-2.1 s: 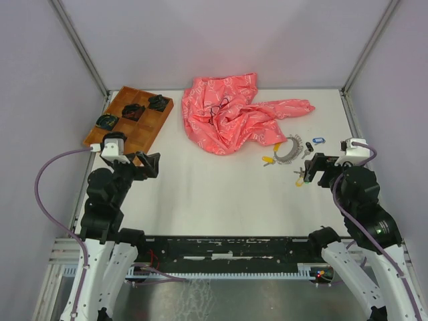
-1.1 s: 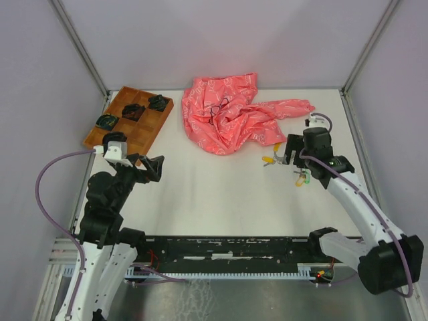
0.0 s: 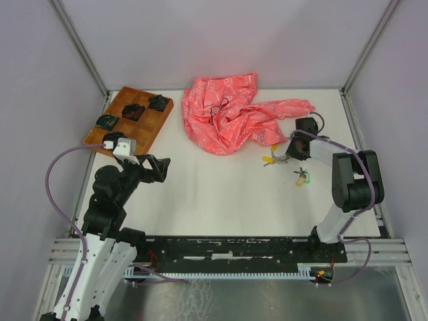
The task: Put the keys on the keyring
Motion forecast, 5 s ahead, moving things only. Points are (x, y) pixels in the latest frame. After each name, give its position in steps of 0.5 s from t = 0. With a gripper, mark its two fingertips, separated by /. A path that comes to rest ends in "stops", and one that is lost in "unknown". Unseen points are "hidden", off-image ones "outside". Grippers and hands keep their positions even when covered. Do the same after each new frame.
large metal keyring with yellow handle: (286, 150) (269, 167) (264, 173) (261, 172) (250, 173) (244, 175) (244, 176) (244, 176) (240, 183) (236, 192) (236, 192)
robot's left gripper: (147, 155)/(169, 158) (156, 158)/(175, 161) (176, 172)/(190, 173) (190, 179)/(203, 180) (193, 183)/(207, 185) (194, 184)/(208, 185) (201, 184)/(212, 184) (209, 180)/(219, 180) (216, 182)/(223, 181) (213, 188)/(218, 186) (215, 192)/(219, 191)
robot's right gripper: (289, 154)/(293, 156) (273, 175)/(277, 176) (258, 183)/(265, 183) (256, 182)/(264, 181) (230, 184)/(239, 181) (228, 178)/(237, 172) (238, 176)/(246, 171) (249, 171)/(259, 167) (246, 188)/(255, 185) (240, 184)/(250, 181) (241, 186)/(251, 182)

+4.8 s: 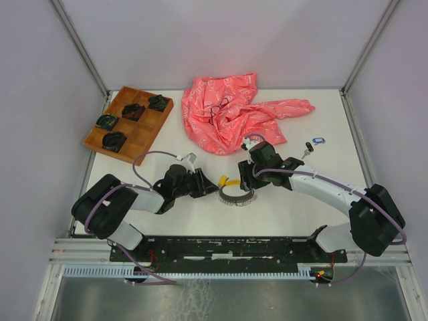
large metal keyring with yellow handle: (236, 192) (237, 193) (235, 189) (224, 178) (228, 184) (229, 192) (228, 192) (229, 195) (232, 193) (234, 201) (233, 204)
robot's left gripper: (214, 189)/(218, 188) (218, 191)/(219, 191) (220, 178)/(220, 178) (220, 166)/(220, 166) (222, 169)/(222, 169) (225, 180)/(225, 180) (226, 179)/(226, 179) (226, 180)/(226, 180) (221, 177)/(225, 186) (226, 180)/(229, 188) (230, 187)/(231, 192)
robot's right gripper: (241, 186)/(251, 183) (241, 185)/(252, 181) (241, 179)/(253, 173) (242, 166)/(253, 157) (239, 174)/(247, 163) (232, 180)/(236, 174) (229, 183)/(230, 181) (228, 182)/(228, 182) (232, 181)/(232, 181) (233, 187)/(233, 187) (232, 190)/(232, 190)

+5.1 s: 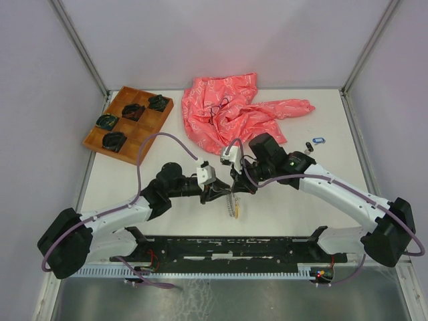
large metal keyring with yellow handle: (233, 204) (233, 201) (230, 192) (227, 191) (227, 192) (227, 191) (225, 192) (230, 194) (233, 200) (228, 203) (229, 202)
robot's left gripper: (230, 188)/(231, 192) (231, 189)/(231, 189) (224, 181)/(224, 181) (223, 179)/(223, 179) (223, 179)/(223, 179) (224, 180)/(224, 180) (224, 181)/(224, 183) (222, 181)/(224, 189) (225, 183)/(228, 192) (229, 185)/(230, 191) (231, 189)/(231, 189)
robot's right gripper: (232, 190)/(232, 190) (230, 190)/(231, 188) (233, 186)/(234, 180) (231, 183)/(232, 179) (230, 181)/(231, 177) (227, 182)/(227, 179) (227, 181)/(227, 181) (235, 182)/(235, 182) (237, 191)/(237, 191) (233, 191)/(233, 191) (233, 192)/(233, 191)

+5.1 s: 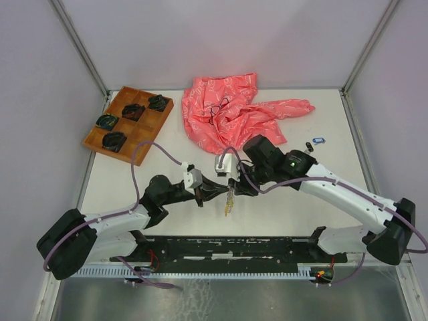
robot's right gripper: (235, 193)/(235, 189) (233, 190)/(234, 186) (226, 187)/(227, 183) (225, 185)/(225, 185) (230, 188)/(230, 188) (234, 191)/(234, 191) (233, 190)/(233, 190) (232, 191)/(232, 191) (232, 191)/(232, 191) (233, 190)/(233, 185) (241, 184)/(244, 176)

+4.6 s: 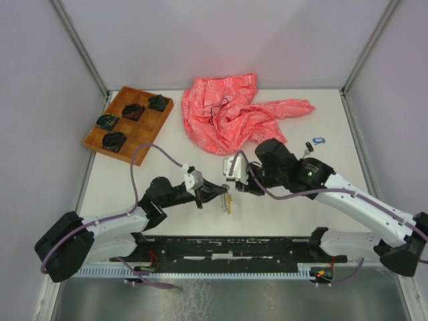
large metal keyring with yellow handle: (226, 199) (224, 198) (222, 196) (219, 193) (218, 192) stops
key with yellow tag: hidden hidden hidden (300, 179) (300, 179) (297, 180) (280, 185) (262, 190) (256, 192) (254, 190) (251, 188)
robot's left gripper: (227, 189)/(227, 189) (225, 188)/(225, 188) (220, 182)/(220, 182) (214, 179)/(214, 179) stops
robot's right gripper: (238, 189)/(238, 183) (243, 181)/(248, 171) (266, 170)/(278, 164) (292, 174)/(303, 175) (299, 177)/(309, 180) (298, 177)/(301, 178) (279, 184)/(279, 184) (257, 189)/(263, 189) (256, 187)/(263, 185) (257, 189)/(260, 188) (255, 188)/(255, 188)

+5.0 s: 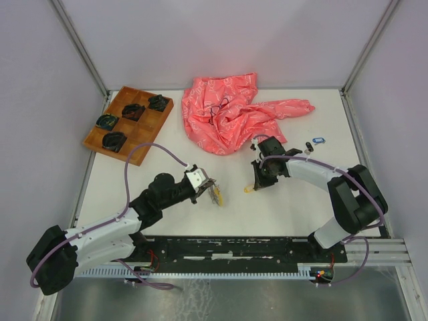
key with yellow tag: (251, 188) (257, 189) (258, 189) (254, 186) (246, 193) (244, 199) (245, 202) (243, 207) (239, 209) stops
robot's right gripper: (255, 188)/(255, 188) (263, 186)/(263, 186) (262, 186)/(263, 186) (259, 184)/(259, 184) (247, 188)/(247, 188) (245, 197)/(246, 196) (244, 198)/(247, 195) (243, 206)/(248, 202) (240, 207)/(246, 202) (237, 201)/(242, 198) (239, 206)/(242, 204)

